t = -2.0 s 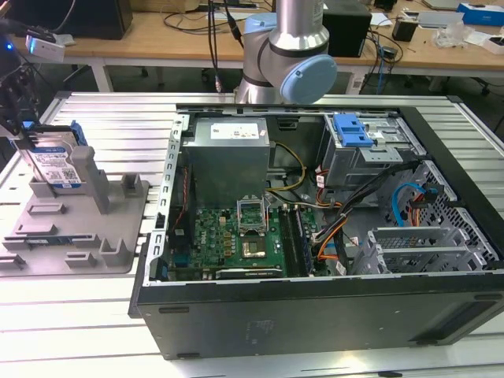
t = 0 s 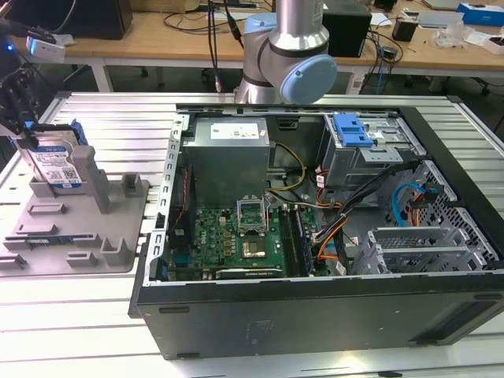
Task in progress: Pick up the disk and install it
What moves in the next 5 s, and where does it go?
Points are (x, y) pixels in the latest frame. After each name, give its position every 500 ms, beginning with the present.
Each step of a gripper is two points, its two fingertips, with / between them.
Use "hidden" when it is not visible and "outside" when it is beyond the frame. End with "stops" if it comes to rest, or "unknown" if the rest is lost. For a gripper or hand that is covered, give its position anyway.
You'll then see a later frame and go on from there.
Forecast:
hard disk in blue caddy: (57, 160) (57, 160) (57, 160) (53, 153) (48, 145) (44, 138) (41, 130) (37, 123) (33, 116) (28, 105) (23, 95)
gripper: (39, 138)/(33, 148) (39, 138)/(33, 148) (39, 138)/(33, 148) (36, 133)/(30, 143) (30, 122)/(23, 132) (24, 112)/(17, 122) (20, 105)/(12, 114) (15, 96)/(6, 106) (9, 86)/outside (2, 75)/outside outside

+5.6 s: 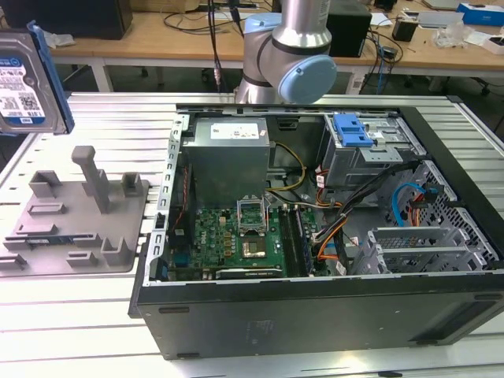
hard disk in blue caddy: (17, 82) (9, 65) (5, 54) (2, 43) (1, 38) (0, 33) (1, 34) (4, 35) (10, 37) (24, 41) (38, 44)

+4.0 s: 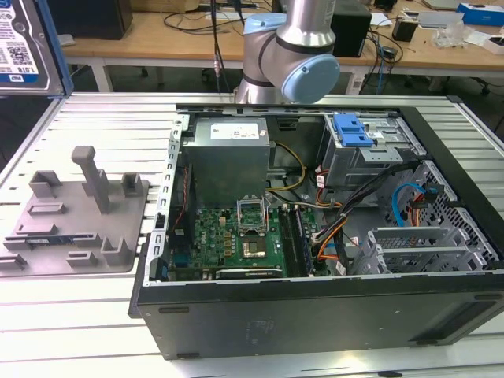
hard disk in blue caddy: (10, 37) (24, 41) (38, 44) (57, 49) (76, 54) (95, 58) (114, 63) (134, 67) (157, 72) (188, 76) (220, 81)
gripper: outside outside outside (25, 0)/(14, 6) (44, 4)/(33, 10) (63, 9)/(53, 15) (88, 14)/(79, 22) (113, 20)/(106, 27) (136, 24)/(130, 32) (159, 28)/(155, 37) (187, 34)/(185, 43)

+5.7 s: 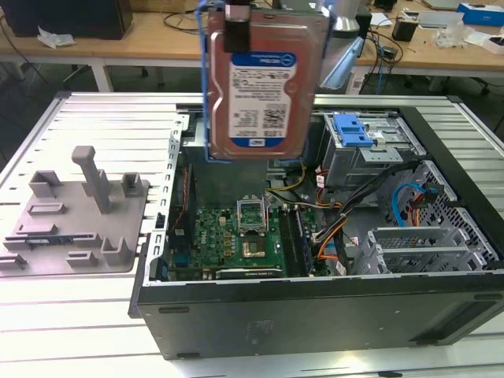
hard disk in blue caddy: (263, 87) (280, 90) (297, 92) (314, 94) (331, 96) (331, 96) (331, 96) (330, 95) (334, 101) (342, 108) (348, 113)
gripper: (244, 43)/(247, 54) (276, 49)/(281, 60) (303, 53)/(310, 64) (303, 53)/(310, 64) (303, 52)/(310, 64) (303, 52)/(310, 64) (303, 52)/(310, 64) (303, 52)/(309, 63) (306, 57)/(313, 70) (315, 64)/(323, 79) (323, 68)/(331, 85)

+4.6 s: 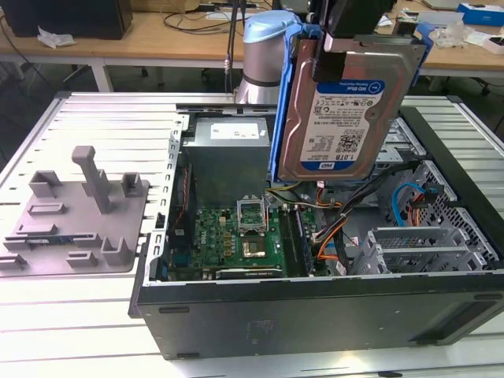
hard disk in blue caddy: (345, 109) (351, 114) (364, 121) (387, 125) (413, 127) (431, 128) (452, 130) (467, 135) (480, 143) (485, 147) (486, 148)
gripper: (318, 65)/(326, 81) (324, 69)/(332, 86) (339, 78)/(348, 96) (369, 82)/(381, 100) (394, 83)/(407, 101) (415, 84)/(429, 102) (435, 86)/(450, 104) (451, 89)/(468, 108) (468, 97)/(486, 117) (472, 102)/(491, 122) (472, 102)/(491, 122)

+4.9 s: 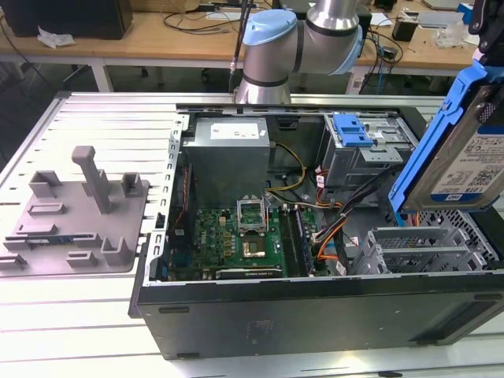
hard disk in blue caddy: (486, 148) (486, 148) (486, 148) (486, 149) (487, 152) (487, 154) (486, 155) (484, 156) (481, 159) stops
gripper: (472, 102)/(491, 122) (473, 102)/(492, 122) (473, 102)/(492, 122) (474, 104)/(493, 123) (474, 106)/(492, 126) (474, 108)/(491, 128) (472, 109)/(490, 129) (470, 111)/(488, 130) (467, 115)/(484, 135) (466, 118)/(483, 138) (467, 121)/(484, 141)

